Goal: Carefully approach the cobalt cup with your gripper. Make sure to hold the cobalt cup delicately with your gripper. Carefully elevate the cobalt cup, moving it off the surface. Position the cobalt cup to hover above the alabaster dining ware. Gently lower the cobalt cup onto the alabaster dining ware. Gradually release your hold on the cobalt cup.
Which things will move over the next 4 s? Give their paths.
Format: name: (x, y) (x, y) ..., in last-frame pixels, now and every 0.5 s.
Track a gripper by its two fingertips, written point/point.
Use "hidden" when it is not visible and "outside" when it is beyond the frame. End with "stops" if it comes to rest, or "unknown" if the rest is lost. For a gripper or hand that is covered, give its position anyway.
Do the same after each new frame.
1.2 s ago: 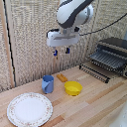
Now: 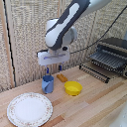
blue cup: (48, 84) (48, 84) (48, 84) (47, 83) (46, 80) (42, 76) (37, 72) (34, 78) (30, 88)
gripper: (60, 69)/(50, 71) (58, 76)/(48, 78) (58, 80)/(48, 83) (55, 81)/(51, 82) (53, 76)/(53, 76) (53, 64)/(53, 64) (45, 63)/(45, 63) (37, 74)/(36, 74) (36, 82)/(35, 82)

